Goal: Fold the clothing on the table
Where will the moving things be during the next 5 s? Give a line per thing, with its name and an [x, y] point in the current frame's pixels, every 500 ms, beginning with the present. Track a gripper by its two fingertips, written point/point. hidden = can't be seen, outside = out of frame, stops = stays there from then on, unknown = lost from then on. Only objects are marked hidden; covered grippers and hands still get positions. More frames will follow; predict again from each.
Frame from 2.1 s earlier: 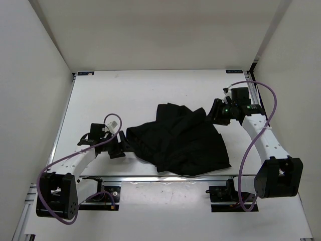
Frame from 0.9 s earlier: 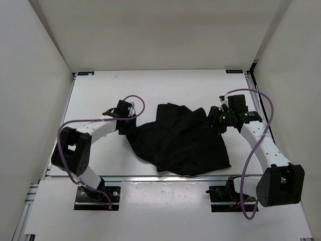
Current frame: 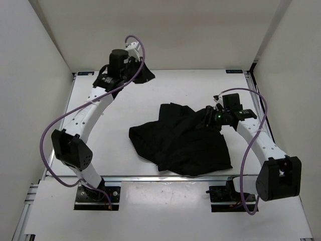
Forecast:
black pleated skirt: [183, 142] [183, 142] [173, 127] [164, 111] [154, 101] [149, 127] [150, 132] [155, 130] [167, 127] [164, 124] [154, 124]
robot's left gripper: [154, 76]/[154, 76] [145, 136]/[155, 135] [153, 149]/[163, 151] [167, 136]/[167, 136] [149, 83]/[149, 83] [156, 133]/[159, 132] [140, 139]/[142, 138] [132, 139]/[134, 139] [129, 140]/[131, 139] [128, 146]/[131, 145] [129, 145]/[131, 144]
robot's right gripper: [196, 127]/[202, 130] [196, 127]/[202, 130] [194, 131]/[199, 133] [196, 130]/[201, 132] [195, 130]/[200, 132] [193, 131]/[199, 133] [185, 142]/[189, 143] [180, 153]/[183, 154] [191, 145]/[191, 145] [184, 128]/[184, 128] [186, 94]/[186, 94]

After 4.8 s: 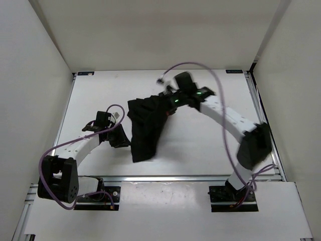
black pleated skirt: [147, 123] [167, 124] [168, 128] [170, 131] [171, 132] [171, 130] [169, 123] [170, 102] [174, 90] [175, 105] [168, 121]
robot's left gripper: [128, 145]/[131, 144] [129, 145]/[131, 144] [133, 152]/[138, 149] [131, 155]/[135, 153] [138, 161]/[142, 158] [136, 145]/[136, 145] [129, 157]/[129, 157] [145, 76]/[145, 76] [138, 82]/[138, 82] [135, 86]/[135, 86] [126, 90]/[126, 90]
robot's right gripper: [155, 116]/[155, 116] [192, 137]/[192, 137] [203, 153]/[203, 153] [202, 152]/[202, 152] [203, 154]/[203, 154] [204, 150]/[204, 150] [199, 158]/[199, 158] [211, 78]/[211, 78] [215, 99]/[215, 99] [216, 96]/[216, 96] [224, 108]/[224, 108]

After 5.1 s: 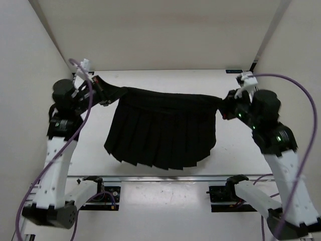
black pleated skirt: [164, 129] [179, 75] [174, 114] [174, 137] [174, 137] [174, 137] [174, 137] [173, 136] [173, 135] [172, 122] [170, 115]
robot's left gripper: [127, 89]/[127, 89] [140, 66]/[140, 66] [136, 120]/[136, 120] [134, 149]/[136, 147] [131, 162]/[136, 161] [132, 165]/[138, 164] [141, 166]/[142, 166] [140, 165]/[140, 165] [138, 165]/[138, 165] [139, 145]/[139, 145] [134, 138]/[134, 138]
robot's right gripper: [217, 102]/[217, 102] [218, 71]/[218, 71] [207, 128]/[208, 128] [203, 138]/[209, 140] [208, 164]/[216, 168] [207, 167]/[215, 171] [207, 166]/[215, 170] [207, 165]/[212, 168] [203, 170]/[205, 171] [206, 146]/[206, 146] [202, 138]/[202, 138]

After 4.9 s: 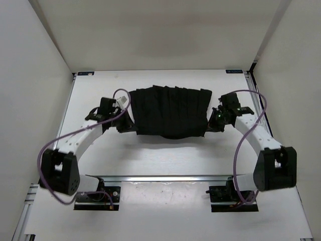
black pleated skirt: [170, 111] [168, 128] [169, 124] [169, 122] [170, 122] [170, 122] [170, 122] [168, 121] [174, 124] [175, 126] [171, 125]
robot's left gripper: [138, 129]/[138, 129] [132, 142]/[132, 142] [137, 125]/[137, 125] [131, 94]/[132, 90] [143, 123]/[143, 122] [139, 130]/[140, 129] [142, 133]/[142, 132] [141, 136]/[142, 136] [140, 139]/[141, 139] [138, 139]/[138, 139] [132, 135]/[132, 135]
robot's right gripper: [204, 130]/[204, 130] [206, 141]/[206, 141] [200, 117]/[200, 117] [200, 95]/[204, 99] [198, 107]/[204, 109] [184, 108]/[190, 109] [186, 104]/[192, 104] [187, 106]/[187, 106] [195, 104]/[195, 104] [198, 115]/[207, 117] [210, 131]/[223, 137]

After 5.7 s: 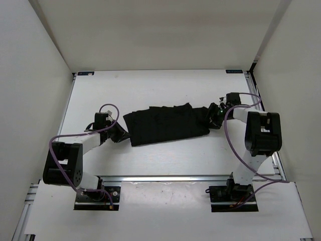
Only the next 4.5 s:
black pleated skirt: [166, 125] [162, 124] [167, 123] [170, 122] [162, 121] [153, 121] stops
robot's left gripper: [130, 136]/[130, 135] [127, 135]/[127, 135] [129, 136]/[129, 136] [143, 130]/[143, 130] [142, 130]/[142, 130] [139, 131]/[139, 131] [115, 128]/[115, 128] [144, 125]/[144, 125] [144, 131]/[144, 131] [128, 115]/[130, 114]
robot's right gripper: [199, 122]/[205, 127] [202, 127]/[202, 127] [209, 127]/[209, 127] [192, 115]/[192, 115] [160, 112]/[160, 112] [142, 116]/[143, 116] [156, 104]/[157, 105] [161, 112]/[162, 113] [162, 114]/[163, 115] [178, 105]/[179, 106]

